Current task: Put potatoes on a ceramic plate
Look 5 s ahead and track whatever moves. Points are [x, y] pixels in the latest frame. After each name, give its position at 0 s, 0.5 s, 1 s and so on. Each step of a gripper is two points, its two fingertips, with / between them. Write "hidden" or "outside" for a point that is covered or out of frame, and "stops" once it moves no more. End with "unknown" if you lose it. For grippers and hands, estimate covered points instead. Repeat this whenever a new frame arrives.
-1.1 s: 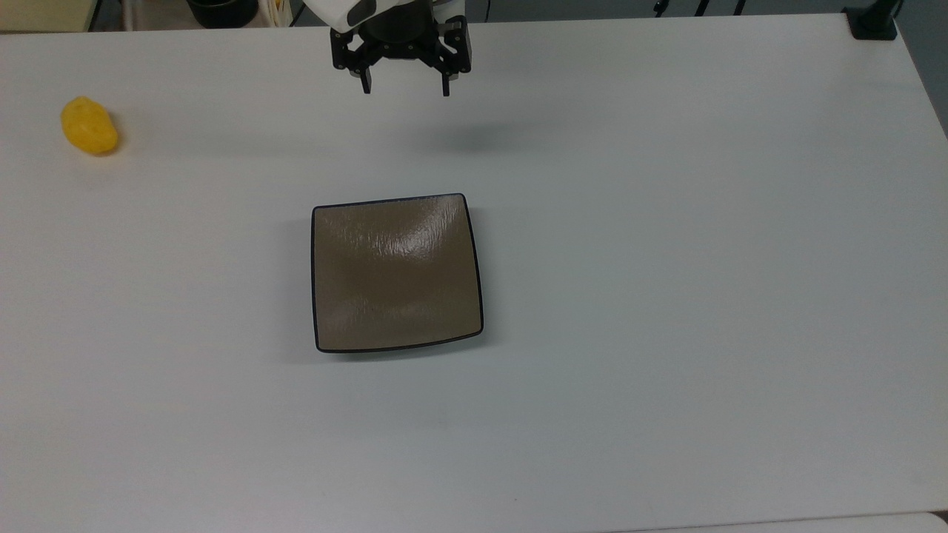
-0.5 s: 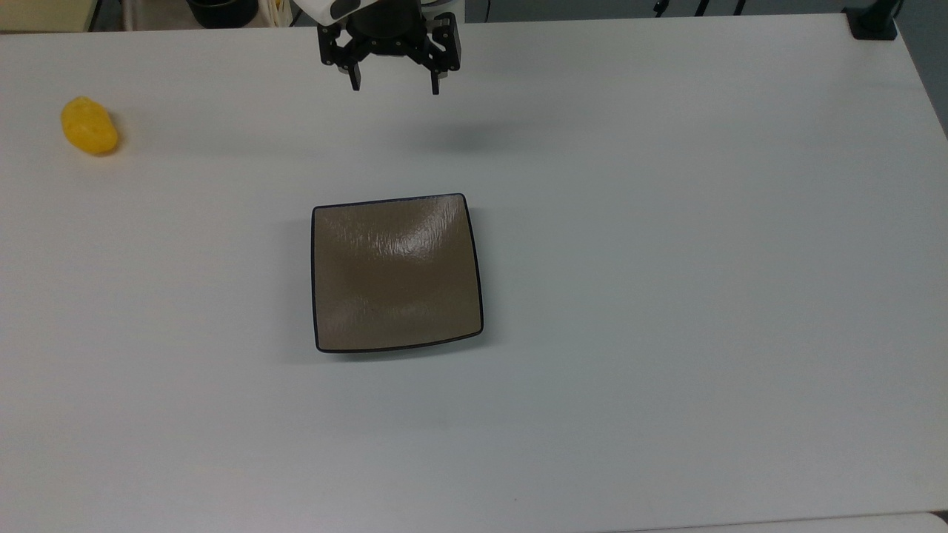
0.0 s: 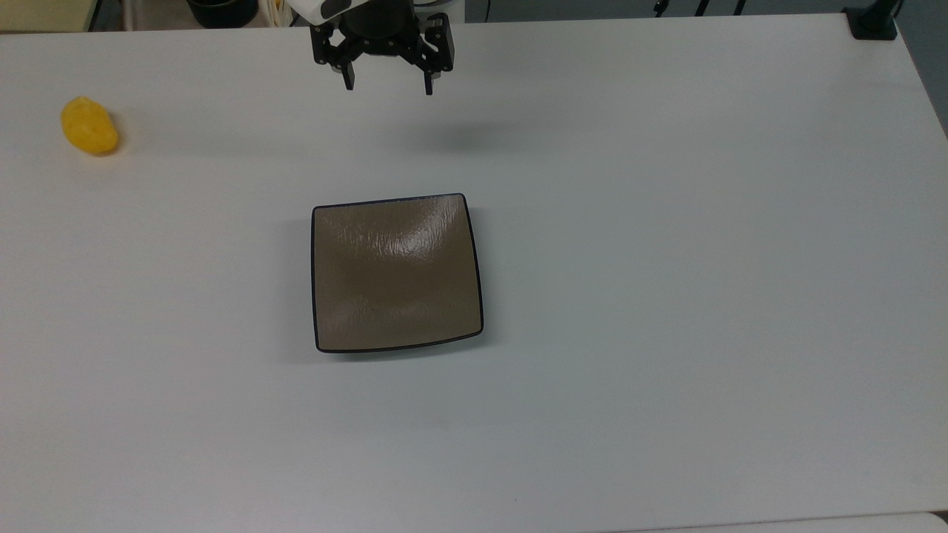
yellow potato: [90, 126] [90, 126] [90, 126] [90, 126] [90, 126] [90, 126] [90, 126] [90, 126] [90, 126] [84, 129] [73, 146]
gripper: [354, 84]/[426, 87] [342, 87]/[415, 91] [283, 98]/[354, 110] [204, 104]/[274, 121] [139, 95]/[213, 104] [76, 90]/[151, 86] [47, 109]/[116, 96] [38, 121]/[104, 104] [44, 131]/[104, 112] [54, 131]/[95, 118] [33, 136]/[80, 127]

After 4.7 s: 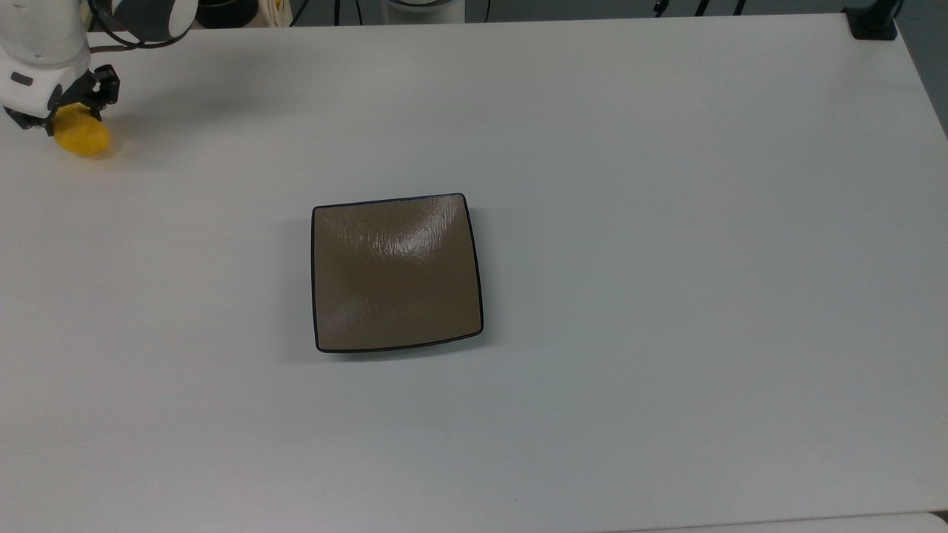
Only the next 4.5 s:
yellow potato: [81, 129] [69, 154] [130, 204] [195, 234] [288, 245] [372, 266] [408, 277] [370, 267] stops
gripper: [51, 131]/[93, 118] [37, 151]/[87, 146] [109, 196]/[158, 206] [186, 216]/[224, 237] [273, 226]/[304, 247] [323, 226]/[371, 251] [322, 212]/[376, 238] [325, 131]/[392, 140] [358, 74]/[428, 75] [371, 82]/[441, 82]

